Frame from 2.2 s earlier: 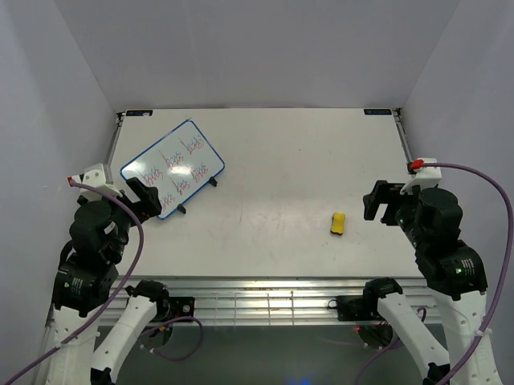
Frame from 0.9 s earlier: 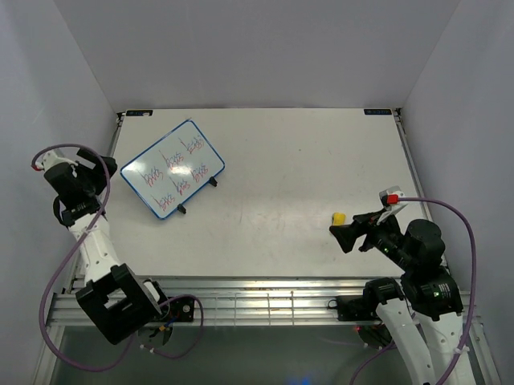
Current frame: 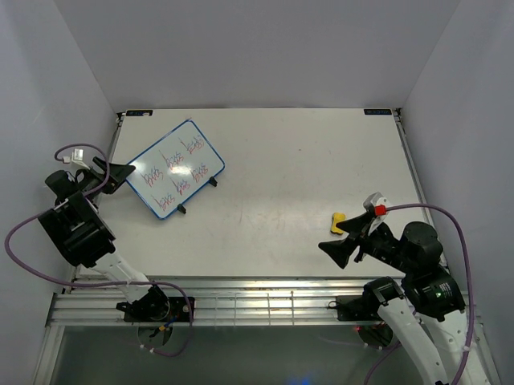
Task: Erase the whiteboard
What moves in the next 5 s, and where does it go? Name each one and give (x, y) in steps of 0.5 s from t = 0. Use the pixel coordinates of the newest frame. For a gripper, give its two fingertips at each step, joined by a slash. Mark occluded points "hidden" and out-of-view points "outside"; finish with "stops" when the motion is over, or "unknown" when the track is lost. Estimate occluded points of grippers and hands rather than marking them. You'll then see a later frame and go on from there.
blue-framed whiteboard: (173, 169) (173, 169) (173, 169) (171, 165) (180, 145) (212, 176) (242, 223) (245, 231) (247, 232) (249, 234) (251, 236)
robot's left gripper: (127, 174)/(133, 166) (133, 166)/(136, 162) (139, 163)/(141, 160) (139, 158)/(140, 157) (133, 132)/(134, 132) (207, 161)/(208, 161) (211, 205)/(212, 204) (215, 211)/(215, 211) (218, 212)/(218, 212) (220, 214)/(221, 213) (222, 215)/(223, 215)
robot's right gripper: (319, 243)/(335, 224) (317, 240)/(333, 221) (316, 240)/(332, 220) (315, 240)/(331, 221) (314, 239)/(330, 221) (321, 212)/(345, 213) (328, 215)/(353, 217) (330, 215)/(350, 217) (333, 223)/(346, 225) stops

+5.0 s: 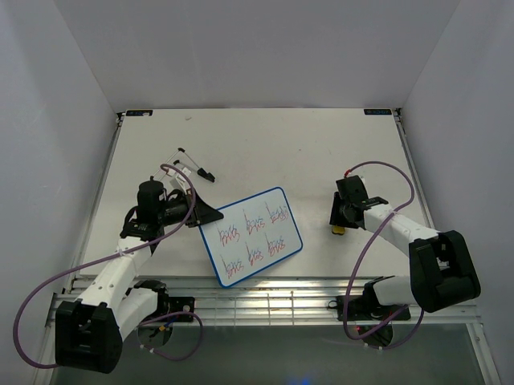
yellow eraser: (339, 224) (321, 221) (283, 225) (218, 239) (233, 230) (224, 231) (213, 233) (235, 221) (242, 217) (267, 207) (276, 210)
robot's right gripper: (334, 221)/(344, 223) (332, 219)/(341, 220) (273, 226)/(280, 222) (213, 241)/(219, 234) (251, 223)/(258, 218) (200, 241)/(207, 234) (213, 236)/(221, 231) (236, 220)/(245, 217) (245, 216)/(253, 213) (249, 210)/(257, 207) (275, 210)/(282, 207)

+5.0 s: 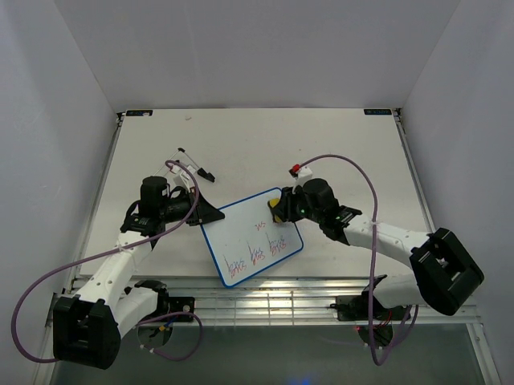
yellow eraser: (275, 210) (267, 222) (231, 247) (251, 227) (273, 218) (280, 215) (296, 217) (292, 210) (284, 202) (280, 200) (274, 198)
robot's right gripper: (272, 210)/(279, 207) (267, 219)/(273, 215) (217, 251)/(223, 244) (260, 221)/(268, 218) (266, 219)/(273, 216) (283, 208)/(290, 206) (289, 217)/(296, 216) (288, 207)/(295, 206) (286, 205)/(293, 203) (285, 208)/(291, 206) (248, 204)/(254, 200)

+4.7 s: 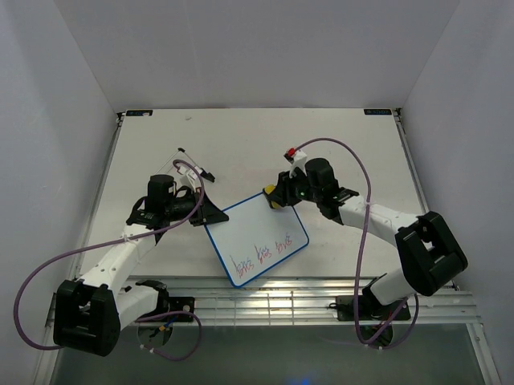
blue-framed whiteboard: (256, 235) (256, 236) (256, 233) (259, 223) stops
yellow eraser: (272, 197) (276, 199) (262, 229) (248, 239) (276, 227) (263, 234) (286, 223) (269, 235) (267, 238) (257, 240) (242, 243)
robot's left gripper: (227, 218)/(228, 218) (226, 219)/(227, 218) (226, 217)/(227, 217) (229, 207)/(230, 206) stops
robot's right gripper: (268, 196)/(274, 193) (259, 199)/(266, 196) (268, 225)/(274, 221) (238, 243)/(244, 237) (291, 217)/(298, 215) (257, 235)/(263, 231) (285, 218)/(292, 217) (272, 229)/(278, 227) (245, 245)/(251, 241) (266, 239)/(273, 236) (230, 238)/(237, 233)

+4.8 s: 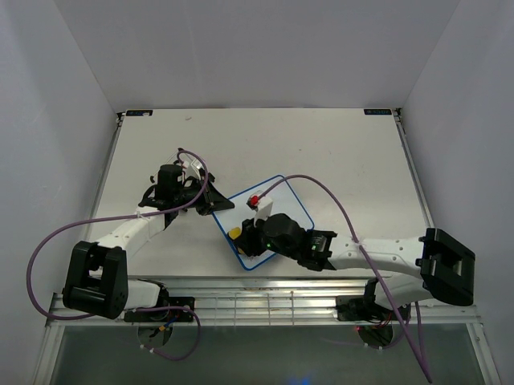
blue-framed whiteboard: (263, 221) (263, 221) (263, 220) (262, 218) (259, 214) (262, 216) (267, 216) (268, 216) (268, 216) (261, 198) (233, 157)
yellow eraser: (238, 240) (250, 249) (250, 246) (253, 231) (288, 216) (279, 230) (269, 244) (277, 250) (261, 266) (302, 229) (337, 211)
robot's left gripper: (232, 206)/(233, 205) (233, 206)/(234, 206) (233, 204)/(234, 204) (232, 205)/(233, 205) (230, 203)/(231, 202) (231, 205)/(232, 204) (237, 205)/(238, 204) (238, 206)/(238, 205) (238, 208)/(239, 207) (236, 192)/(237, 191) (221, 140)/(222, 141)
robot's right gripper: (235, 240)/(242, 235) (244, 249)/(250, 244) (238, 255)/(244, 250) (247, 231)/(254, 228) (292, 211)/(299, 212) (276, 229)/(282, 227) (268, 234)/(274, 232) (273, 250)/(277, 246) (255, 270)/(258, 265) (295, 224)/(302, 220) (334, 213)/(343, 214)

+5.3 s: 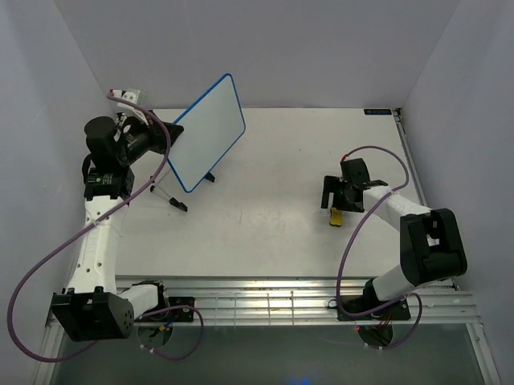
blue-framed whiteboard: (205, 133) (180, 139) (176, 160) (175, 164) (174, 167) (172, 170) stops
robot's left gripper: (182, 126)/(184, 126) (158, 130)/(160, 130) (150, 152)/(151, 152) (152, 160)/(153, 160) (147, 166)/(148, 166) (137, 170)/(148, 171) (123, 170)/(143, 167) (97, 150)/(121, 136) (135, 189)/(164, 186) (131, 200)/(162, 197) (134, 200)/(164, 198)
robot's right gripper: (323, 206)/(347, 208) (322, 206)/(344, 207) (315, 213)/(335, 212) (311, 215)/(331, 213) (310, 214)/(329, 211) (309, 215)/(328, 211) (309, 216)/(328, 212) (318, 210)/(341, 209) (351, 187)/(381, 185) (358, 204)/(389, 204) (361, 204)/(392, 204)

